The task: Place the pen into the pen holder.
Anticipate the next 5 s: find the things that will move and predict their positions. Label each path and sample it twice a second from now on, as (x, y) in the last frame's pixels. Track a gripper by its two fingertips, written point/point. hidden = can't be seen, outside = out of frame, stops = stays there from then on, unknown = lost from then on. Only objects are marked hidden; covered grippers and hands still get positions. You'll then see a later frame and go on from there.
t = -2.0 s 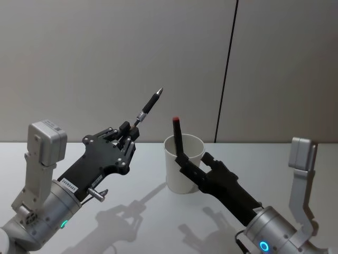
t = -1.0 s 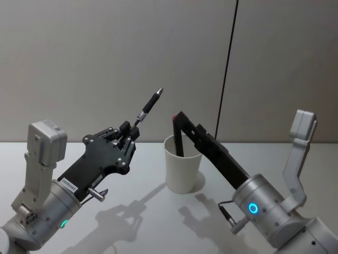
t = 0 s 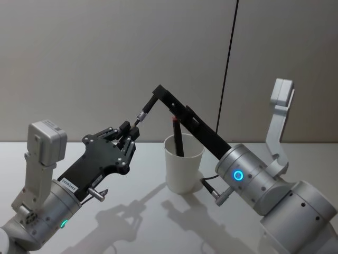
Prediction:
black ballpoint pen: (140, 119) (140, 119) (140, 119) (140, 119) (140, 119) (141, 119) (142, 120) (143, 121) (143, 121) (145, 119) (170, 102)
robot's left gripper: (128, 123)/(134, 127) (128, 123)/(134, 127) (128, 123)/(134, 127) (128, 123)/(134, 127) (128, 123)/(134, 127) (128, 123)/(134, 127) (128, 123)/(134, 127) (128, 123)/(134, 127) (125, 120)/(138, 128) (118, 115)/(146, 133) (115, 114)/(149, 135)
robot's right gripper: (159, 88)/(175, 104) (145, 90)/(162, 107) (140, 90)/(159, 108) (137, 92)/(156, 109) (136, 94)/(153, 109) (139, 98)/(149, 106) (143, 102)/(147, 104) (143, 102)/(146, 104) (143, 102)/(146, 104) (147, 98)/(150, 101) (176, 77)/(179, 80)

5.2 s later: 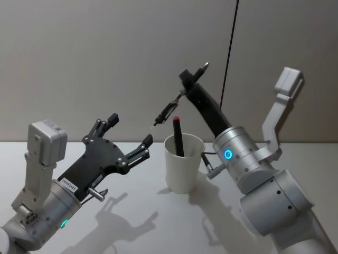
black ballpoint pen: (181, 95) (198, 95) (204, 100) (187, 107) (183, 108) (186, 108) (189, 113) (190, 138) (190, 153) stops
robot's right gripper: (188, 72)/(191, 74) (208, 71)/(212, 72) (205, 79)/(210, 79) (182, 88)/(188, 86) (175, 88)/(181, 86) (181, 87)/(187, 86) (184, 95)/(190, 94) (180, 100)/(196, 97) (173, 102)/(205, 96) (191, 93)/(228, 87) (218, 89)/(255, 81)

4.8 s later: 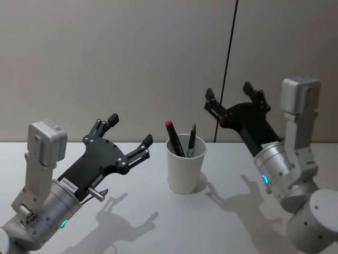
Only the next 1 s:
robot's left gripper: (115, 114)/(149, 135) (113, 117)/(146, 138) (96, 135)/(131, 153)
robot's right gripper: (211, 90)/(248, 83) (217, 100)/(254, 93) (214, 146)/(249, 136)

